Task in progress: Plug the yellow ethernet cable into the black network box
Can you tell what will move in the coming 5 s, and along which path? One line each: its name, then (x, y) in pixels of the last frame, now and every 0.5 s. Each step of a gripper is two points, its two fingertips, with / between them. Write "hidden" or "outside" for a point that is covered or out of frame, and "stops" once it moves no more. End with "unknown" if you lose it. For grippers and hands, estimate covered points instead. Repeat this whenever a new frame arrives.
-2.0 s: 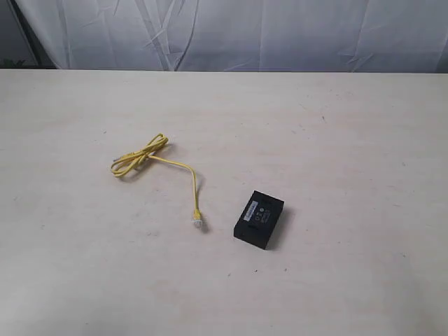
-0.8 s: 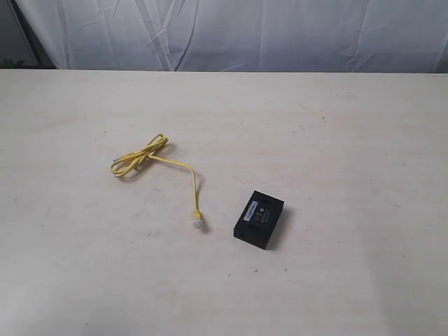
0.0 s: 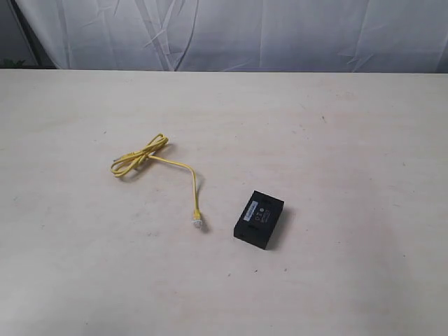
black network box: (259, 220) (259, 220) (259, 220) (259, 220) (259, 220) (259, 220) (259, 220) (261, 220) (261, 222) (258, 226) (255, 228)
robot's right gripper: outside (427, 101)/(427, 101) (316, 132)/(316, 132) (259, 156)/(259, 156) (240, 184)/(240, 184) (240, 190)/(240, 190) (242, 188)/(242, 188) (259, 195)/(259, 195) (277, 208)/(277, 208) (269, 212)/(269, 212) (268, 178)/(268, 178)

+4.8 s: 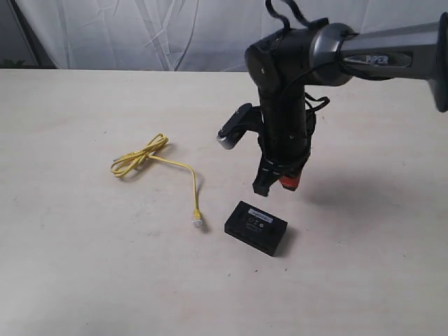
black network box: (255, 228) (255, 228) (255, 228) (260, 225) (267, 220) (282, 209) stops
robot's right gripper: (291, 191)/(291, 191) (231, 223)/(231, 223) (228, 246)/(228, 246) (233, 249)/(233, 249) (239, 231)/(239, 231) (257, 218)/(257, 218) (290, 162)/(290, 162) (323, 164)/(323, 164) (308, 144)/(308, 144) (311, 173)/(311, 173) (314, 185)/(314, 185)

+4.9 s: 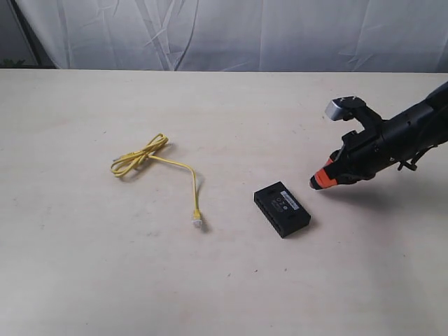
robot's left gripper: outside outside (21, 159)/(22, 159) (45, 166)/(45, 166) (125, 165)/(126, 166) (154, 168)/(154, 175) (182, 174)/(174, 193) (205, 181)/(180, 209) (206, 197)/(179, 220) (205, 207)/(178, 222) (202, 215)/(193, 220)
robot's right gripper: (314, 183)/(314, 183) (308, 191)/(308, 191) (296, 196)/(296, 196) stops

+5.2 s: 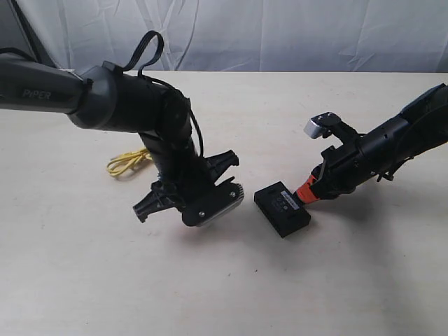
yellow ethernet cable: (151, 165) (136, 175) (119, 237) (119, 249) (120, 262) (128, 260) stops
robot's left gripper: (206, 214)/(199, 219) (207, 199)/(204, 207) (204, 197)/(206, 205) (199, 211)/(202, 219) (205, 233)/(207, 241) (210, 210)/(221, 244) (213, 205)/(219, 241) (219, 207)/(220, 241) (223, 217)/(224, 247) (223, 229)/(223, 247) (222, 223)/(224, 232)

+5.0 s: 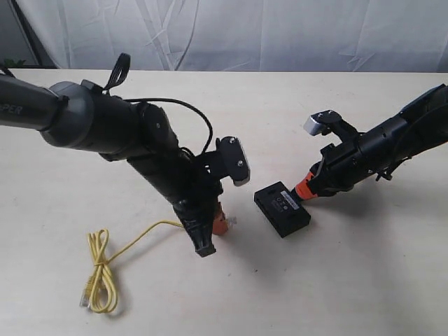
yellow ethernet cable: (126, 260) (137, 262) (152, 259) (158, 256) (165, 253) (167, 252) (167, 255) (166, 259) (166, 262) (167, 263) (164, 269)
robot's left gripper: (222, 223)/(224, 232) (221, 212)/(224, 220) (233, 214)/(236, 222) (237, 211)/(241, 219) (243, 207)/(247, 215) (246, 208)/(249, 216) (240, 209)/(244, 217) (245, 215)/(249, 223) (253, 217)/(257, 224) (255, 217)/(259, 225) (249, 222)/(254, 229)

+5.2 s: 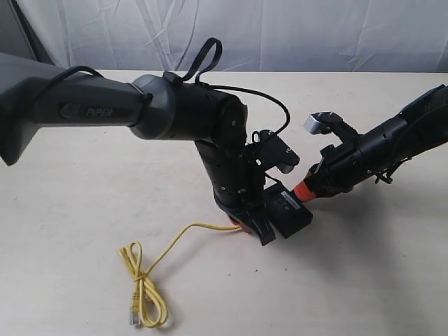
yellow ethernet cable: (163, 271) (169, 274) (174, 272) (174, 272) (175, 268) (179, 264) (182, 263) (182, 264) (180, 267) (177, 272) (180, 274)
robot's left gripper: (249, 224)/(254, 231) (252, 225)/(257, 233) (255, 223)/(260, 230) (254, 222)/(259, 229) (252, 217)/(256, 225) (253, 213)/(256, 222) (257, 217)/(261, 225) (264, 219)/(268, 226) (255, 214)/(260, 221) (252, 219)/(257, 226) (258, 221)/(264, 228)

